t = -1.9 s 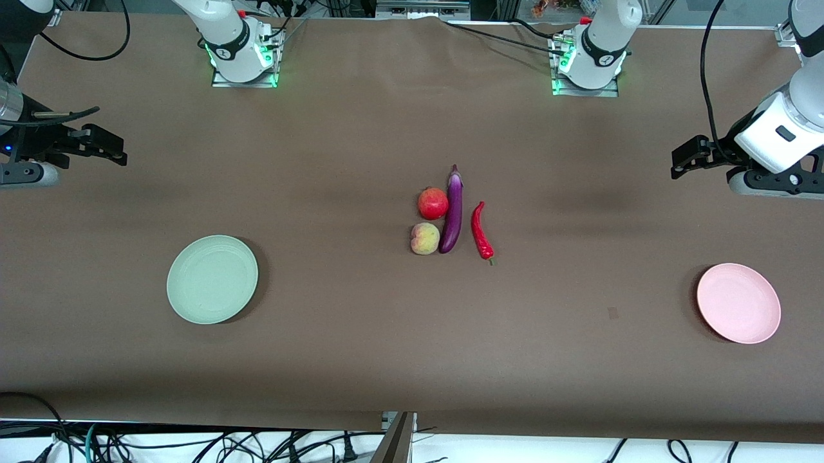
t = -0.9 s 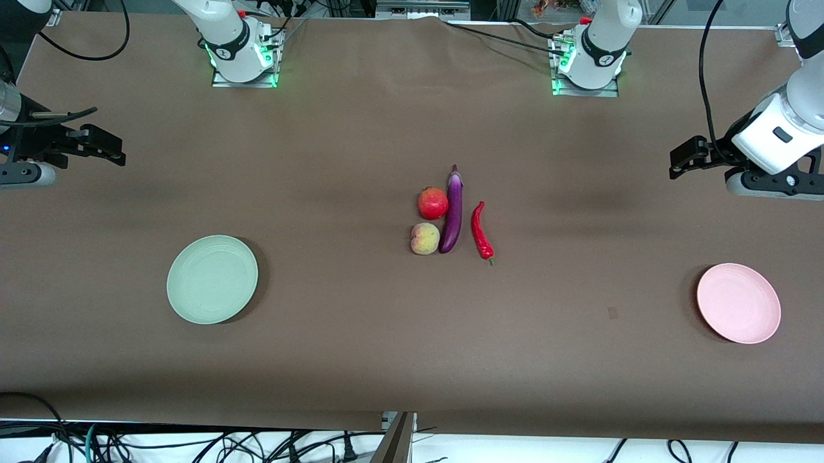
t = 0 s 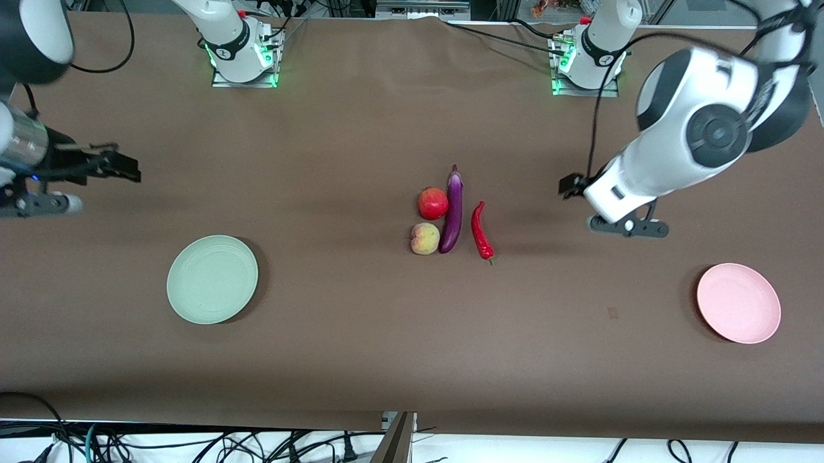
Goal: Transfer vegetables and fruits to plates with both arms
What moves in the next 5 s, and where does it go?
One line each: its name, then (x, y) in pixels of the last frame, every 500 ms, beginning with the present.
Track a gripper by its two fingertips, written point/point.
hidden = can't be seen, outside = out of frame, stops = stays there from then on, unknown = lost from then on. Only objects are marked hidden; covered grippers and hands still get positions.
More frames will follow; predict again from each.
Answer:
red apple: (433, 203) (433, 203) (433, 203) (433, 203) (433, 203) (433, 203) (433, 205) (433, 208) (415, 218) (311, 249) (218, 274)
yellow-pink peach: (425, 238) (425, 238) (425, 238) (425, 238) (425, 238) (425, 238) (425, 238) (425, 238) (428, 247) (430, 255) (427, 245)
red chili pepper: (480, 232) (480, 232) (480, 232) hidden hidden hidden (679, 272) (716, 296) stops
robot's left gripper: (568, 193)/(611, 198) (499, 239)/(536, 233) (471, 246)/(504, 241) (471, 246)/(488, 243) (495, 250)/(505, 248) (586, 263)/(598, 263) (669, 279)/(682, 282) (720, 302)/(732, 307) (715, 302)/(730, 307) (702, 295)/(739, 309) (641, 269)/(674, 286)
robot's right gripper: (86, 180)/(135, 177) (134, 205)/(178, 200) (231, 224)/(268, 223) (315, 223)/(351, 225) (354, 220)/(389, 225) (399, 211)/(433, 218) (415, 208)/(447, 214) (417, 206)/(446, 210) (408, 217)/(437, 221) (294, 254)/(327, 254) (178, 288)/(210, 282)

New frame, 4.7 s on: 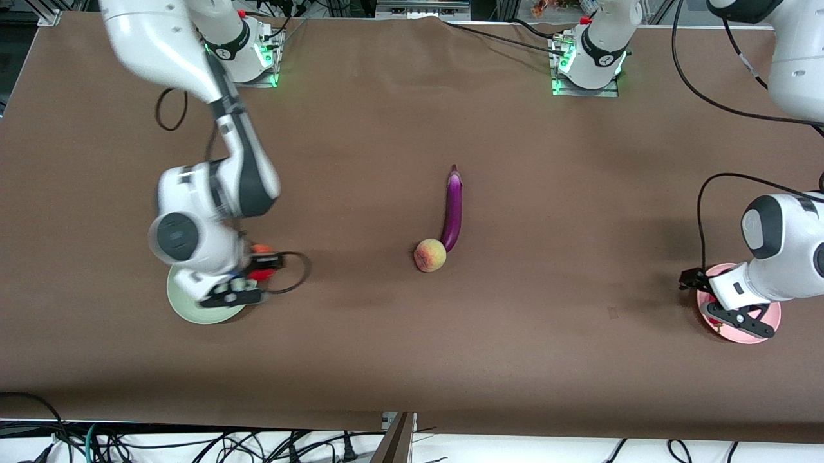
red apple: (259, 262) (192, 281) stops
yellow-pink peach: (430, 255) (425, 240) (425, 239) (425, 239) (425, 239) (425, 239) (425, 239) (425, 240) (420, 244) (356, 266) (288, 279)
purple eggplant: (453, 211) (453, 211) (453, 211) (453, 211) (453, 211) (460, 212) (501, 219) (568, 242) (654, 264) (729, 288) (760, 296)
robot's left gripper: (683, 286)/(720, 302) (601, 261)/(634, 276) (508, 238)/(543, 245) (456, 215)/(490, 220) (433, 193)/(463, 201) (450, 202)/(464, 206) (491, 206)/(504, 207) (557, 226)/(572, 228) (656, 252)/(671, 258) (734, 282)/(751, 288) (757, 283)/(774, 289)
robot's right gripper: (242, 270)/(275, 267) (173, 290)/(205, 284) (174, 290)/(208, 283) (199, 294)/(235, 284) (273, 273)/(308, 272) (326, 267)/(360, 270) (386, 251)/(418, 256) (411, 235)/(443, 240) (414, 241)/(438, 243) (372, 261)/(398, 263) (238, 280)/(266, 278)

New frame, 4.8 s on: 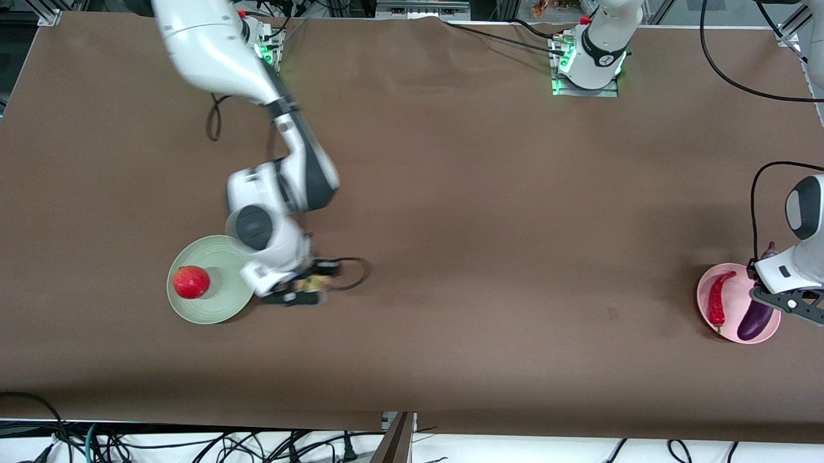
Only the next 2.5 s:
yellow-pink peach: (308, 280) (266, 277) (228, 274) stops
robot's left gripper: (758, 283)/(775, 289) (759, 284)/(776, 290) (750, 285)/(794, 300) (730, 261)/(776, 279) (710, 219)/(766, 230) (691, 196)/(744, 200)
robot's right gripper: (300, 274)/(327, 275) (213, 276)/(240, 273) (214, 273)/(242, 269) (178, 271)/(217, 265) (117, 230)/(163, 223) (69, 199)/(125, 191)

